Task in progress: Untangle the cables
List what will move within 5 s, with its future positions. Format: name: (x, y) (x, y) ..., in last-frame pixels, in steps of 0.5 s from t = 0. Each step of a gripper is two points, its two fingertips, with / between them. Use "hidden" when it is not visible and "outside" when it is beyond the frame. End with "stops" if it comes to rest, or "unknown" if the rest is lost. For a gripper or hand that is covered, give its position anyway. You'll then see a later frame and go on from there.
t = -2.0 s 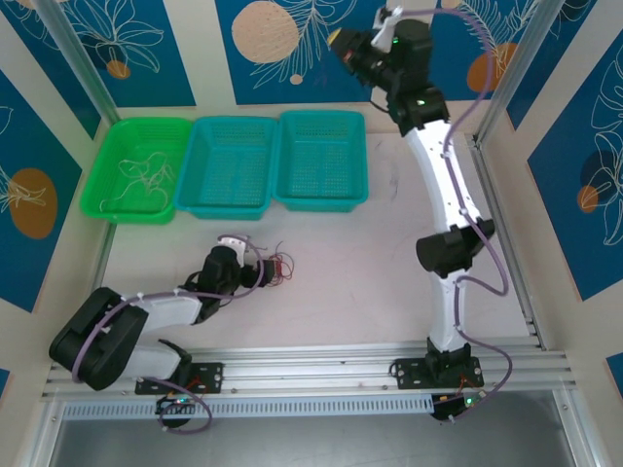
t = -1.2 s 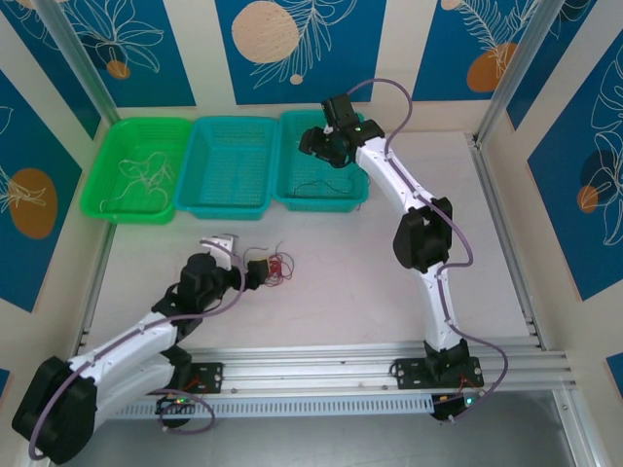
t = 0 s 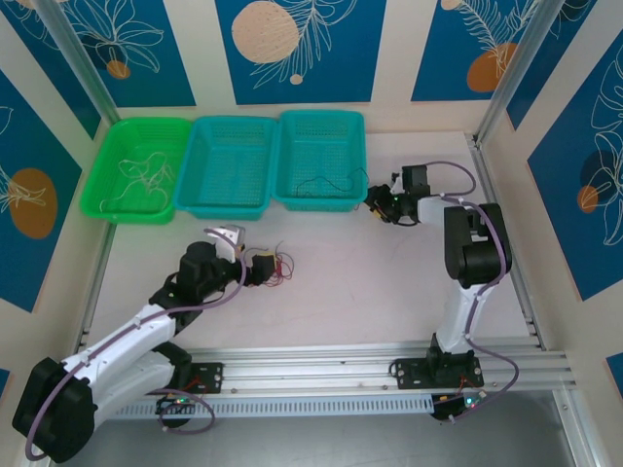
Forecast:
robot's right gripper: (361, 200)/(370, 208) (357, 198)/(362, 202) (371, 184)/(381, 192) (356, 175)/(367, 178) (361, 175)/(367, 176) (362, 174)/(371, 176) (358, 165)/(370, 167) (357, 172)/(369, 171) (344, 165)/(358, 165) (338, 164)/(350, 171) (343, 165)/(355, 173)

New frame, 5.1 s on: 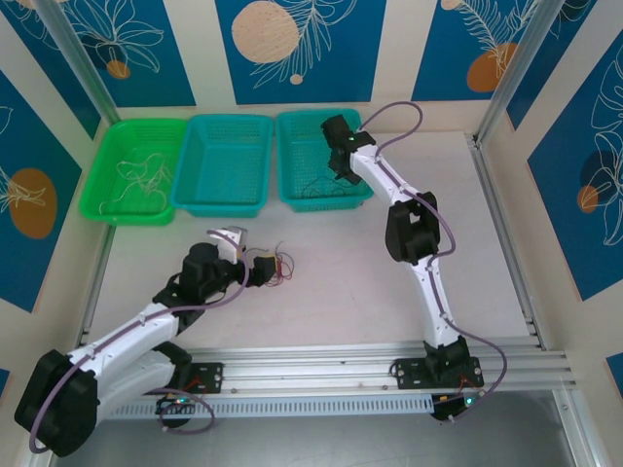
black cable: (267, 266) (267, 266) (267, 266) (267, 266) (267, 266) (267, 266) (265, 262) (262, 256) (262, 252) (264, 249) (266, 247)
black cable: (274, 269) (274, 269) (274, 269) (274, 269) (274, 269) (274, 269) (277, 266) (283, 262) (298, 264) (323, 272) (335, 276)
red cable: (270, 271) (270, 271) (270, 271) (270, 271) (270, 271) (270, 271) (275, 270) (284, 266) (301, 269) (326, 277) (339, 280)
red cable: (273, 269) (273, 269) (273, 269) (273, 269) (273, 269) (273, 269) (277, 267) (286, 265) (303, 268) (328, 276) (341, 279)
robot's left gripper: (245, 247)/(273, 256) (246, 247)/(274, 256) (245, 247)/(273, 257) (241, 247)/(269, 258) (235, 253)/(262, 259) (208, 274)/(231, 264) (229, 266)/(243, 256) (239, 257)/(239, 257) (180, 210)/(180, 210) (183, 179)/(183, 179) (212, 190)/(212, 190)
robot's right gripper: (343, 166)/(356, 174) (350, 167)/(352, 167) (317, 137)/(317, 137) (303, 145)/(308, 145) (323, 138)/(344, 149) (274, 236)/(297, 231) (256, 256)/(278, 246) (272, 265)/(286, 260) (340, 260)/(348, 260) (351, 273)/(372, 273) (293, 244)/(322, 233)

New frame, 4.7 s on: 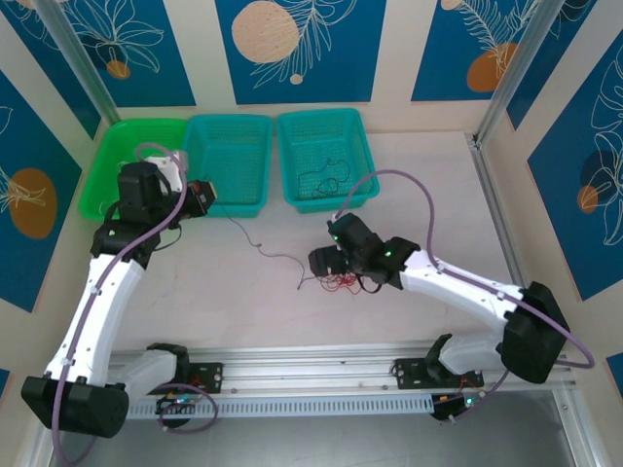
black cable: (265, 248) (266, 246) (268, 249) (277, 243) (286, 216) (293, 181) (300, 146) (306, 153) (311, 161) (317, 163) (317, 163)
robot's left gripper: (212, 188)/(212, 188) (211, 191)/(211, 191) (210, 192)/(210, 192) (216, 220)/(236, 217) (237, 227)/(256, 233) (234, 225)/(255, 236) (232, 226)/(255, 236) (231, 228)/(255, 237) (258, 243)/(281, 250) (301, 258)/(325, 266) (314, 262)/(334, 266)
robot's right gripper: (317, 259)/(347, 252) (293, 259)/(322, 248) (301, 262)/(301, 262) (292, 204)/(292, 204) (300, 149)/(300, 149) (317, 28)/(317, 28) (304, 100)/(304, 100) (310, 150)/(318, 153) (332, 168)/(351, 173) (352, 242)/(370, 248) (344, 254)/(344, 254)

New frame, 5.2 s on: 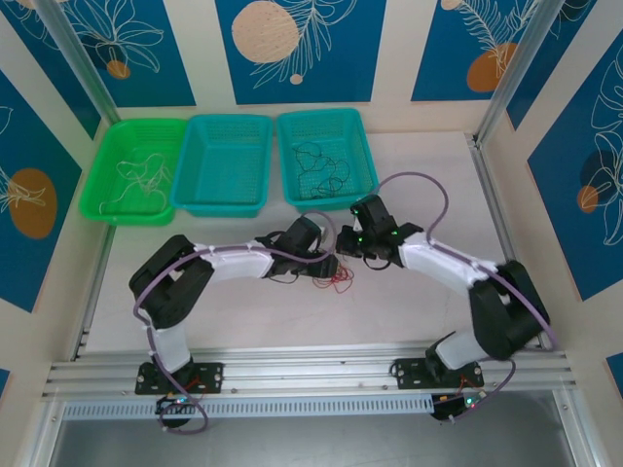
black cable: (332, 266) (344, 236) (351, 235) (354, 246) (362, 237) (410, 231) (360, 243) (322, 227) (328, 202) (336, 172) (326, 166)
red cable: (333, 273) (332, 247) (344, 243) (358, 251) (364, 247) (405, 246) (362, 251) (322, 244) (321, 242) (325, 246) (323, 249)
red cable: (334, 274) (321, 257) (334, 255) (356, 261) (362, 259) (392, 269) (382, 266) (332, 246) (335, 246) stops
robot's left gripper: (317, 265)/(333, 268) (300, 266)/(310, 267) (261, 268)/(274, 268) (330, 234)/(348, 257) (340, 248)/(340, 248) (253, 266)/(253, 266) (313, 232)/(329, 258) (319, 228)/(338, 251) (295, 230)/(318, 241) (270, 245)/(296, 250) (280, 234)/(304, 249)
robot's right gripper: (340, 244)/(340, 244) (361, 196)/(361, 196) (377, 178)/(377, 178) (352, 185)/(352, 185) (373, 172)/(373, 172) (442, 154)/(442, 154) (362, 177)/(362, 177) (328, 192)/(328, 192) (369, 153)/(369, 153) (373, 88)/(373, 88) (353, 31)/(353, 31)

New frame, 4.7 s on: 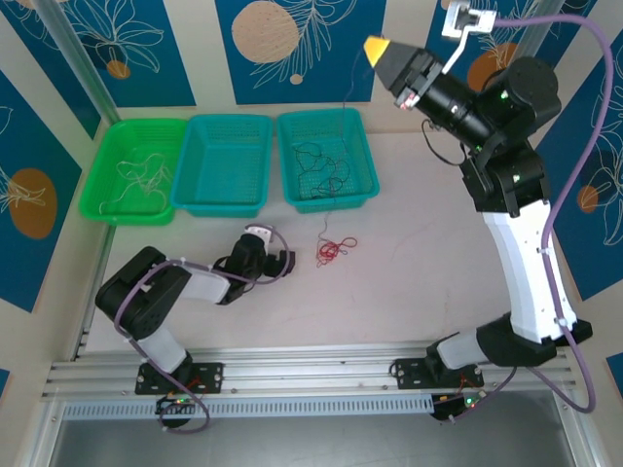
black cable: (340, 161) (317, 170) (305, 156) (359, 126) (349, 137) (319, 157) (316, 164) (320, 169) stops
red cable: (327, 248) (321, 250) (313, 251) (311, 265) (311, 269) (311, 269) (311, 269) (311, 269) (311, 269) (312, 272) (299, 269)
red cable: (336, 248) (339, 249) (340, 250) (338, 250) (338, 250) (338, 250) (338, 250) (338, 250) (338, 250) (338, 254) (348, 262)
robot's left gripper: (263, 248)/(290, 253) (284, 203)/(308, 225) (303, 213)/(317, 220) (273, 242)/(291, 243) (248, 225)/(275, 231) (225, 233)/(256, 238) (225, 242)/(257, 246) (257, 247)/(285, 252) (285, 243)/(311, 252) (318, 245)/(329, 252) (316, 255)/(316, 255)
robot's right gripper: (369, 42)/(369, 42) (327, 43)/(328, 43) (328, 25)/(328, 25) outside outside (293, 79)/(294, 79) (324, 154)/(331, 159) (341, 148)/(367, 165) (341, 200)/(370, 210) (347, 242)/(368, 252) (347, 250)/(347, 250)

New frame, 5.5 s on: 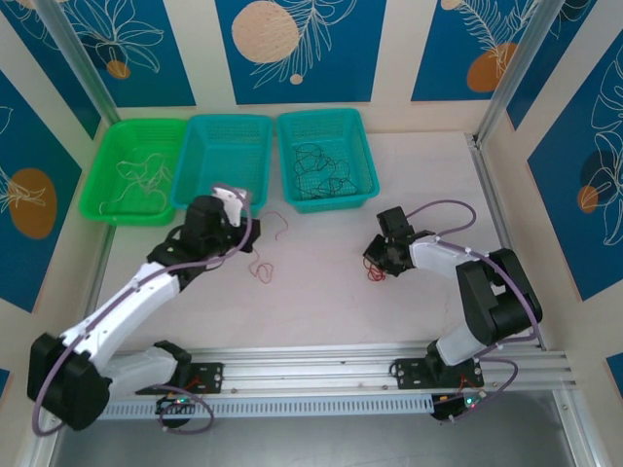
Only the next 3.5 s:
red cable: (265, 250) (248, 220) (231, 189) (226, 176) (228, 173) stops
red cable: (375, 270) (356, 254) (337, 238) (301, 219) (253, 199) (214, 183) stops
robot's left gripper: (260, 223)/(260, 223) (215, 133)/(215, 133) (210, 147)/(226, 144) (227, 205)/(244, 208) (213, 242)/(235, 244) (192, 242)/(217, 240) (176, 239)/(207, 239) (178, 233)/(213, 234)
robot's right gripper: (374, 259)/(374, 259) (366, 255)/(366, 255) (346, 231)/(346, 231) (276, 176)/(276, 176) (226, 164)/(234, 163) (267, 167)/(276, 164) (392, 221)/(416, 221) (408, 221)/(440, 226)

